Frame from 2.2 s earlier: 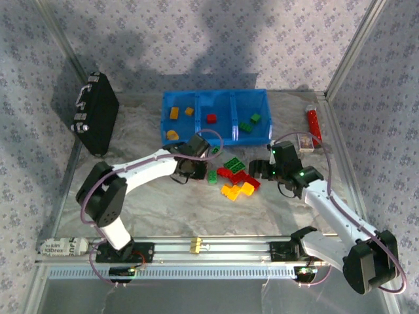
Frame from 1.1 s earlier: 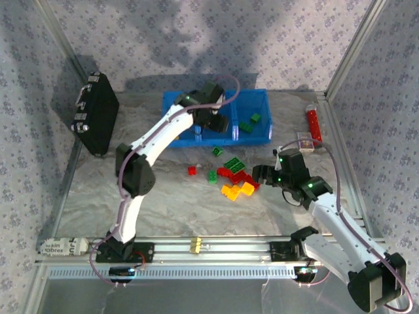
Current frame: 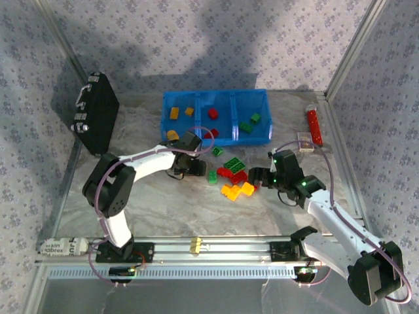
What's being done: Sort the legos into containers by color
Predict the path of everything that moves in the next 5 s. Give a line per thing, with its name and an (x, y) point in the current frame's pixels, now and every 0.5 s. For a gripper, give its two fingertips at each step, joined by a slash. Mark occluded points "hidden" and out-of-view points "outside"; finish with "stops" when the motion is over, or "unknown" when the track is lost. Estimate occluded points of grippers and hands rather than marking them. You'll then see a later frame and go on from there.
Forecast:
red rectangular lego brick: (252, 182) (252, 182) (252, 182) (252, 182) (252, 182) (252, 182) (252, 183) (253, 183) (256, 183) (257, 180) (252, 158)
robot's left gripper: (186, 172)/(201, 172) (193, 169)/(200, 170) (198, 158)/(205, 159) (201, 114)/(216, 115) (189, 147)/(205, 149) (177, 170)/(193, 171) (172, 177)/(187, 177) (170, 176)/(185, 176) (170, 176)/(185, 176) (169, 175)/(183, 175) (166, 181)/(180, 181)
robot's right gripper: (251, 175)/(270, 177) (252, 176)/(271, 178) (253, 175)/(272, 177) (254, 176)/(274, 178) (255, 180)/(274, 182) (249, 177)/(268, 178) (241, 184)/(259, 182) (245, 183)/(263, 182) (248, 181)/(263, 179) (253, 177)/(260, 176) (247, 150)/(253, 149)

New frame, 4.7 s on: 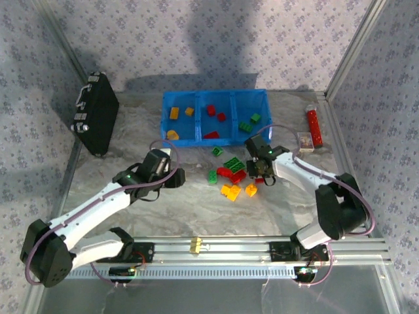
red rectangular lego brick: (258, 179) (240, 143) (221, 123) (218, 125) stops
robot's left gripper: (168, 176)/(182, 175) (166, 186)/(180, 186) (167, 189)/(181, 190) (204, 185)/(218, 191) (243, 178)/(256, 186) (247, 181)/(259, 191) (245, 185)/(255, 193) (245, 185)/(250, 189) (198, 139)/(205, 141) (171, 125)/(178, 125) (165, 117)/(184, 116)
robot's right gripper: (254, 172)/(261, 172) (236, 131)/(243, 130) (213, 119)/(233, 116) (246, 135)/(268, 135) (269, 149)/(290, 154) (275, 156)/(295, 162) (276, 160)/(296, 167) (275, 160)/(296, 167) (272, 161)/(292, 167) (269, 163)/(289, 169) (264, 165)/(283, 170)

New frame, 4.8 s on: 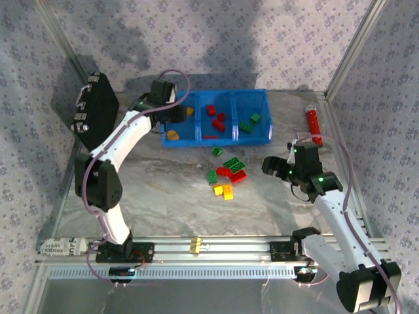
yellow rectangular lego brick: (228, 192) (228, 192) (228, 192) hidden hidden hidden hidden hidden hidden hidden (174, 124)
robot's left gripper: (169, 115)/(182, 114) (162, 130)/(181, 130) (162, 164)/(180, 165) (156, 179)/(174, 178) (154, 180)/(171, 178) (154, 180)/(171, 178) (152, 180)/(170, 179) (150, 186)/(167, 184) (156, 196)/(172, 194) (164, 197)/(180, 196) (196, 187)/(213, 189)
robot's right gripper: (266, 164)/(285, 170) (258, 170)/(277, 173) (234, 188)/(250, 185) (221, 190)/(235, 187) (217, 189)/(230, 186) (226, 194)/(238, 191) (227, 191)/(234, 189) (204, 157)/(212, 154) (174, 123)/(191, 119) (196, 138)/(216, 133) (240, 147)/(262, 147)

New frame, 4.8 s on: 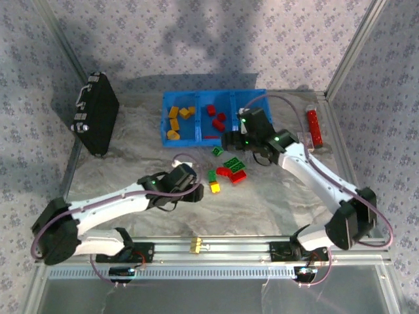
small yellow lego block: (215, 187) hidden hidden hidden hidden hidden (183, 128) stops
robot's left gripper: (183, 189)/(199, 191) (207, 187)/(222, 189) (209, 188)/(222, 189) (210, 187)/(217, 187) (196, 165)/(202, 165) (172, 122)/(190, 121) (169, 153)/(186, 152) (164, 170)/(181, 169) (160, 176)/(177, 174) stops
robot's right gripper: (225, 140)/(247, 138) (251, 154)/(272, 156) (256, 158)/(276, 161) (256, 159)/(275, 162) (256, 160)/(276, 163) (255, 161)/(274, 165) (251, 169)/(271, 171) (235, 175)/(257, 171) (227, 178)/(246, 171) (228, 182)/(245, 175) (232, 175)/(245, 170)

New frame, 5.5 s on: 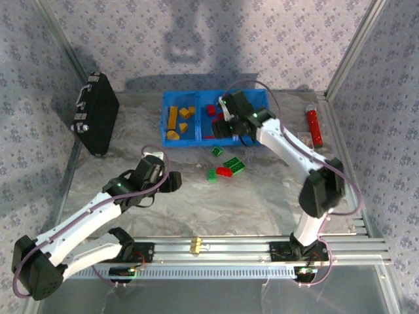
robot's left gripper: (161, 179)/(178, 178) (161, 184)/(178, 184) (176, 186)/(192, 187) (191, 180)/(207, 182) (182, 178)/(197, 178) (171, 182)/(185, 181) (170, 183)/(184, 182) (170, 183)/(184, 181) (169, 183)/(183, 181) (169, 183)/(182, 181) (172, 188)/(186, 187)
robot's right gripper: (218, 131)/(232, 127) (211, 136)/(232, 130) (228, 154)/(247, 149) (230, 164)/(242, 160) (219, 175)/(230, 167) (215, 173)/(225, 164) (217, 173)/(224, 166) (222, 175)/(229, 168) (223, 175)/(227, 172) (221, 149)/(225, 147) (207, 121)/(224, 115)

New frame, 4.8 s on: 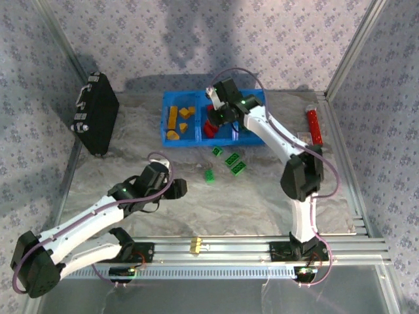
green studded lego brick: (209, 176) (209, 176) (209, 176) hidden hidden hidden (211, 179) (217, 182) (221, 185) (225, 182) (241, 161)
robot's left gripper: (171, 186)/(184, 186) (174, 190)/(188, 190) (193, 183)/(208, 184) (208, 177)/(223, 178) (203, 180)/(217, 181) (204, 181)/(210, 183) (205, 183)/(212, 186) (214, 183)/(220, 188) (215, 182)/(221, 188) (215, 182)/(223, 189) (197, 177)/(213, 187)
robot's right gripper: (213, 119)/(218, 116) (216, 140)/(234, 133) (246, 161)/(268, 157) (256, 167)/(279, 165) (256, 168)/(278, 166) (256, 168)/(278, 168) (238, 170)/(254, 173) (225, 174)/(236, 175) (218, 176)/(228, 177) (218, 177)/(222, 178) (247, 157)/(251, 157)

